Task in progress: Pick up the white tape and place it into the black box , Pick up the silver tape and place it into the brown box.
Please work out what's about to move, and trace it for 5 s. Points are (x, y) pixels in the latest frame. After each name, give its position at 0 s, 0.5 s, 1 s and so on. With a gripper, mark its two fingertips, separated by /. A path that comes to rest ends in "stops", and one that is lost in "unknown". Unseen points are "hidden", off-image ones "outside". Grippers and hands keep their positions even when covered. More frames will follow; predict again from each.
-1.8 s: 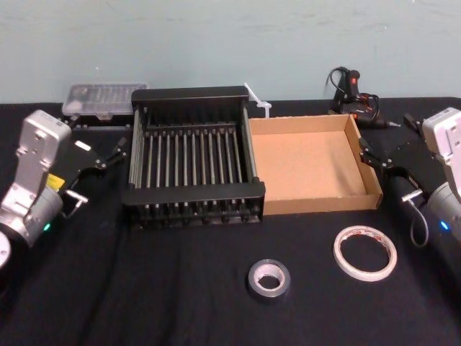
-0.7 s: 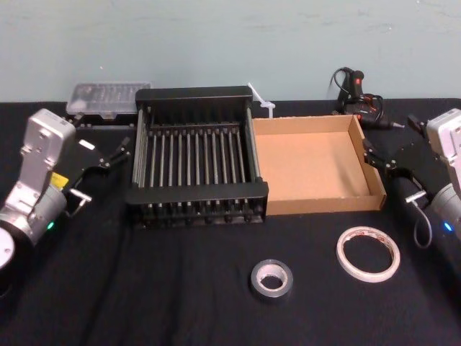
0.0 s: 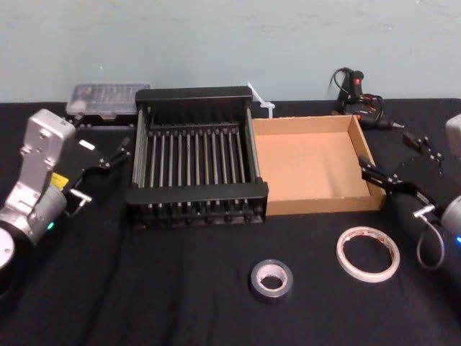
robot's right gripper: (361, 156)/(403, 137) (369, 178)/(409, 157) (372, 214)/(411, 194) (372, 240)/(410, 221) (368, 249)/(405, 231) (369, 252)/(405, 235) (369, 253)/(405, 234) (375, 249)/(398, 237) (385, 245)/(392, 242) (387, 244)/(391, 242) (384, 229)/(388, 227)

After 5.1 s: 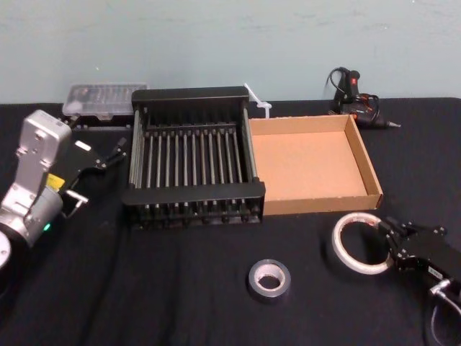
white tape roll: (363, 243) (359, 219) (347, 193) (322, 169) (289, 159) (255, 152) (235, 143) (224, 137) (215, 136) (212, 138) (214, 145)
robot's right gripper: (384, 226)/(388, 223) (383, 201)/(388, 198) (368, 175)/(372, 173) (343, 149)/(348, 147) (304, 140)/(309, 138) (271, 133)/(275, 131) (254, 125)/(258, 123) (243, 120)/(247, 118) (232, 118)/(236, 116) stops

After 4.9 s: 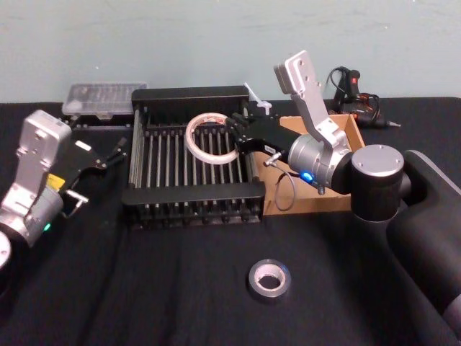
white tape roll: (212, 138) (221, 169) stops
robot's right gripper: (232, 120)/(236, 118) (224, 123)/(240, 114) (217, 128)/(248, 110) (225, 129)/(259, 110) (236, 145)/(269, 126) (247, 163)/(280, 140) (259, 185)/(291, 155) (267, 202)/(298, 171) (275, 238)/(302, 203) (277, 257)/(302, 221) (274, 264)/(298, 230)

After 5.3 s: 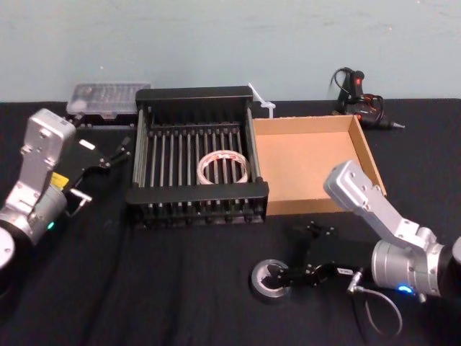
silver tape roll: (270, 281) (270, 281) (270, 281) (270, 281) (272, 278) (271, 273) (270, 273) (266, 268) (263, 257) (263, 236) (264, 216)
robot's right gripper: (269, 267)/(293, 233) (265, 269)/(288, 235) (262, 274)/(284, 239) (262, 274)/(285, 240) (265, 268)/(281, 245) (272, 260)/(277, 252) (273, 259)/(277, 253) (270, 254)/(274, 248) (266, 243)/(270, 237) (267, 225)/(271, 219) (272, 202)/(278, 197)

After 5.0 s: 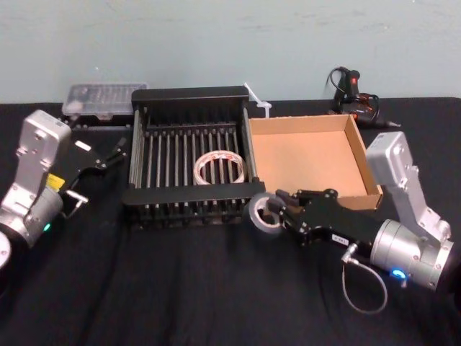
silver tape roll: (264, 216) (281, 188) (296, 166) (304, 153) (307, 151) (310, 152) (313, 156) (313, 156) (308, 167) stops
robot's right gripper: (272, 202)/(278, 197) (290, 174)/(296, 170) (307, 154)/(314, 151) (315, 143)/(321, 141) (315, 141)/(321, 139) (319, 143)/(325, 141) (321, 147)/(327, 145) (321, 147)/(327, 145) (313, 148)/(332, 142) (306, 151)/(340, 140) (301, 148)/(337, 136)

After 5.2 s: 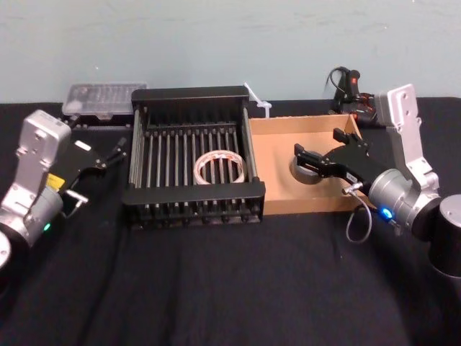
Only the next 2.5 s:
robot's right gripper: (300, 147)/(337, 134) (308, 145)/(347, 133) (312, 151)/(354, 140) (314, 165)/(356, 152) stops

